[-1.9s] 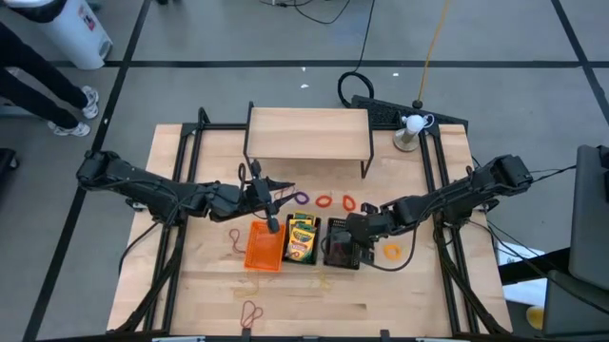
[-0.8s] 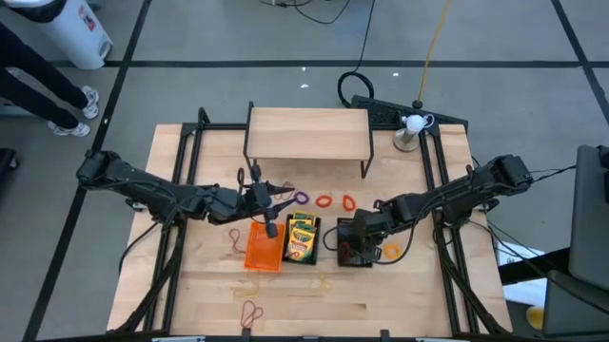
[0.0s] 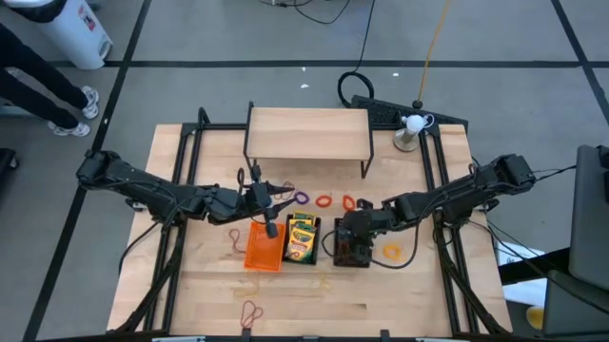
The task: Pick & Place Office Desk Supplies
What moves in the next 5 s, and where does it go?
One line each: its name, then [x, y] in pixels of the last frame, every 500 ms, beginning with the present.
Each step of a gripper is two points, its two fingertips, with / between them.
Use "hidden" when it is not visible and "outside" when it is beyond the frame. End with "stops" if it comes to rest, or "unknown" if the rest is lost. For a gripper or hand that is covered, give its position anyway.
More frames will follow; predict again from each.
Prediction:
robot's left gripper: [295, 189]/[298, 198] [295, 178]/[298, 187] [294, 170]/[297, 178] [290, 181]/[293, 190] [263, 241]/[264, 250] [248, 294]/[251, 301] [251, 292]/[256, 298] [251, 292]/[256, 298] [248, 289]/[253, 294] [253, 286]/[258, 292] [249, 279]/[254, 285]
robot's right gripper: [346, 236]/[346, 236] [345, 203]/[346, 200] [340, 194]/[343, 186] [332, 210]/[331, 203] [344, 238]/[343, 231] [351, 258]/[349, 250] [351, 255]/[349, 247] [348, 241]/[348, 232] stops

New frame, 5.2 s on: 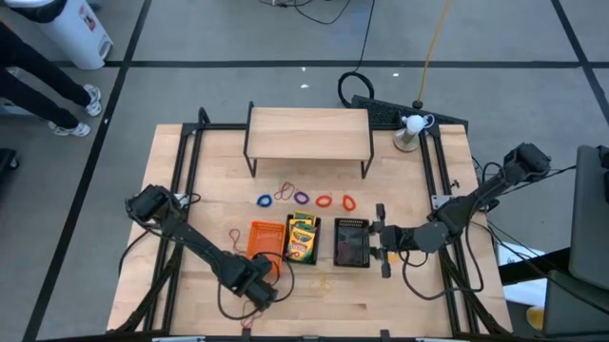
robot's left gripper: [252, 283]/[256, 288] [256, 285]/[261, 290] [257, 288]/[261, 292] [261, 289]/[261, 289] [286, 275]/[286, 275] [314, 250]/[314, 250] [328, 231]/[328, 231] [334, 237]/[334, 237] [337, 233]/[337, 233] [338, 227]/[338, 227] [338, 234]/[338, 234]
robot's right gripper: [349, 246]/[349, 238] [350, 255]/[350, 247] [351, 255]/[350, 247] [351, 255]/[350, 247] [351, 256]/[350, 247] [351, 255]/[350, 247] [356, 262]/[355, 253] [354, 247]/[355, 239] [350, 245]/[351, 237] [347, 246]/[347, 238] [344, 243]/[343, 235]

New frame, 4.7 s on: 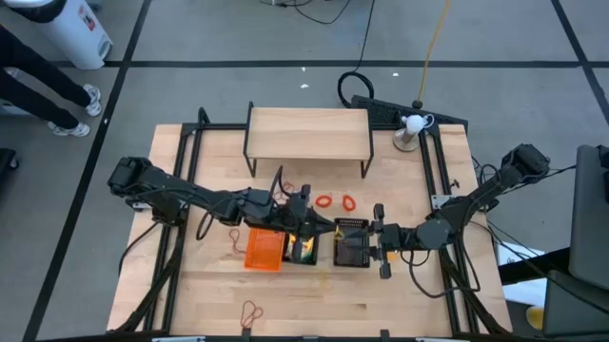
yellow rubber band: [339, 236] [337, 239] [342, 235] [346, 231] [348, 233] [349, 237] [352, 242] [353, 247] stops
robot's left gripper: [339, 227]/[339, 227] [339, 233]/[339, 233] [338, 234]/[338, 234] [338, 231]/[338, 232] [336, 233]/[335, 234] [334, 234]/[334, 235] [334, 234]/[334, 235] [334, 234]/[334, 235] [332, 234]/[331, 235] [318, 224]/[318, 225] [249, 241]/[249, 243]
robot's right gripper: [347, 246]/[347, 238] [338, 249]/[337, 240] [334, 244]/[334, 243] [352, 231]/[352, 231] [357, 224]/[357, 224] [360, 224]/[360, 224] [359, 228]/[359, 227] [359, 238]/[359, 231] [359, 239]/[359, 230] [357, 233]/[357, 225] [355, 221]/[356, 212]

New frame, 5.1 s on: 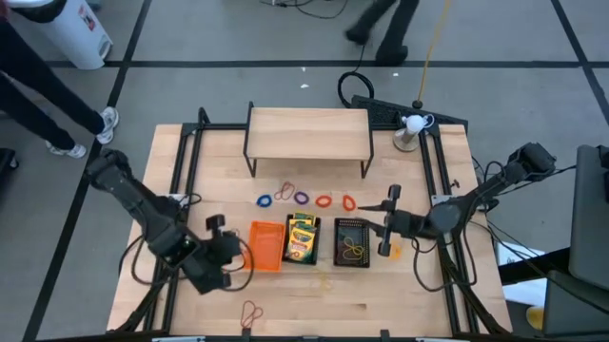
robot's left gripper: [242, 250]/[242, 251] [229, 262]/[229, 264] [231, 261]/[231, 263] [236, 251]/[237, 264] [234, 248]/[235, 260] [238, 245]/[239, 256] [237, 246]/[239, 257] [239, 247]/[241, 258] [237, 248]/[239, 259] [238, 249]/[239, 256] [235, 246]/[235, 246]

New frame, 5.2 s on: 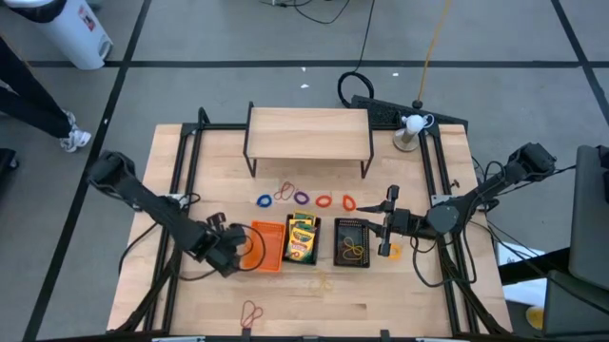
red rubber band: hidden [265, 236] [307, 226] [337, 226] [338, 222] [339, 219] [339, 217] [340, 216] [341, 219] [346, 224] [355, 229]
robot's left gripper: [234, 242]/[234, 242] [261, 229]/[261, 229] [309, 217]/[309, 217] [335, 216]/[335, 216] [337, 214]/[337, 214] [337, 206]/[337, 206] [337, 207]/[337, 207] [337, 207]/[337, 207] [337, 210]/[337, 216] [332, 204]/[333, 218] [330, 206]/[331, 221]
robot's right gripper: [355, 218]/[356, 210] [354, 229]/[354, 221] [346, 233]/[345, 225] [340, 230]/[340, 221] [340, 228]/[339, 220] [340, 228]/[339, 220] [340, 229]/[340, 220] [340, 225]/[340, 223] [339, 221]/[339, 221] [353, 224]/[353, 224] [357, 232]/[357, 232]

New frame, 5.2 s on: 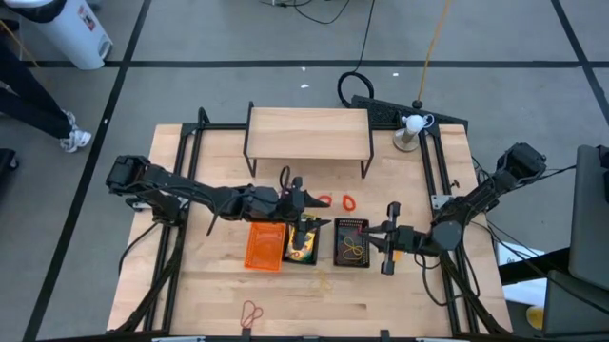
robot's left gripper: [330, 206]/[331, 221] [329, 207]/[330, 222] [329, 207]/[330, 222] [328, 208]/[329, 222] [328, 208]/[329, 222] [328, 208]/[329, 223] [328, 208]/[329, 223] [326, 234]/[323, 248] [302, 256]/[301, 272] [258, 299]/[261, 311] [252, 316]/[258, 326]
robot's right gripper: [357, 233]/[357, 231] [356, 238]/[358, 228] [351, 240]/[352, 228] [350, 241]/[351, 230] [352, 242]/[354, 233] [357, 242]/[360, 234] [353, 243]/[355, 234] [345, 252]/[344, 241] [337, 269]/[337, 259] [329, 275]/[328, 264] [341, 240]/[343, 227]

